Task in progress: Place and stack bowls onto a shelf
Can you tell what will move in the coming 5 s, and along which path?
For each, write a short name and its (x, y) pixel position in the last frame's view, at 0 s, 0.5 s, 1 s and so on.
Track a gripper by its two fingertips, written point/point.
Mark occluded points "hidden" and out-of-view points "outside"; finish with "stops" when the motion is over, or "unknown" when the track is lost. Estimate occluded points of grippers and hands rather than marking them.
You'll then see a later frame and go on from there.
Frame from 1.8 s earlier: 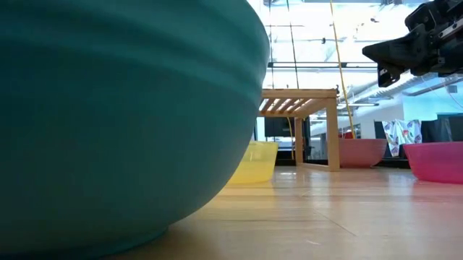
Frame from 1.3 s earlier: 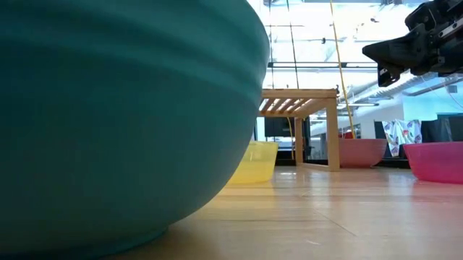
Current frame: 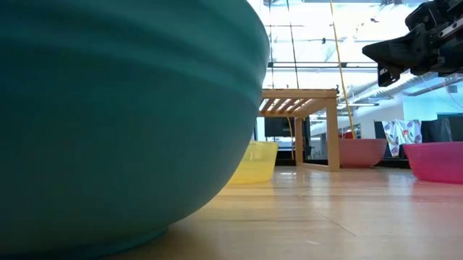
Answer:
black robot gripper: (363, 51)/(381, 86) (363, 51)/(381, 86) (363, 51)/(381, 86) (363, 51)/(381, 86) (363, 51)/(381, 86) (364, 43)/(381, 84) (364, 31)/(381, 82) (365, 27)/(381, 80) stops

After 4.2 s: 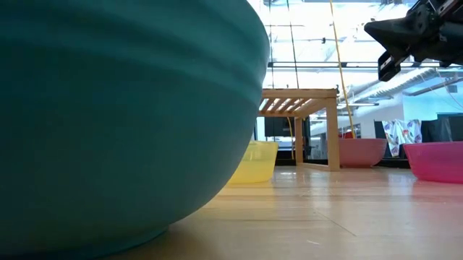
black robot gripper: (365, 27)/(381, 80) (365, 27)/(381, 80) (365, 27)/(381, 80) (364, 28)/(381, 80) (362, 30)/(381, 81) (362, 30)/(381, 81) (364, 21)/(381, 74) (369, 6)/(387, 56) (375, 0)/(396, 29) (370, 0)/(394, 15) (382, 8)/(399, 24)

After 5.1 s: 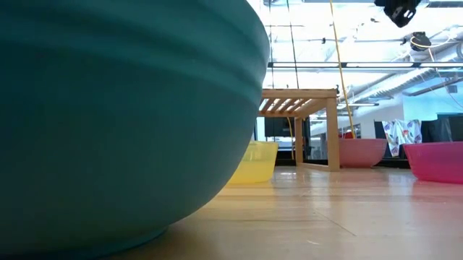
black robot gripper: (385, 10)/(401, 27) (355, 22)/(376, 40) (325, 34)/(351, 53) (298, 54)/(329, 70) (279, 79)/(315, 90) (266, 97)/(309, 103) (260, 102)/(309, 104) (266, 109)/(321, 105) (268, 124)/(328, 116) (267, 144)/(326, 130) (273, 135)/(329, 122)

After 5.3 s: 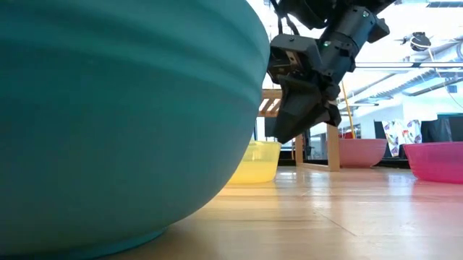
yellow translucent bowl: (237, 162) (234, 162) (245, 156) (265, 143) (279, 116) (315, 43) (309, 44) (298, 53) (285, 72) (283, 80) (283, 82)
black robot gripper: (279, 142)/(335, 126) (272, 149)/(328, 135) (267, 162)/(319, 151) (276, 160)/(307, 156) (288, 136)/(301, 135) (326, 58)/(333, 58) (314, 54)/(321, 54) (299, 61)/(305, 61) (287, 81)/(291, 81) (286, 89)/(291, 89) (285, 91)/(292, 90)

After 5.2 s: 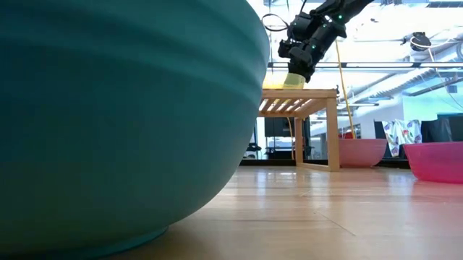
black robot gripper: (285, 91)/(292, 90) (281, 73)/(301, 72) (284, 25)/(316, 24) outside outside outside outside outside outside outside outside

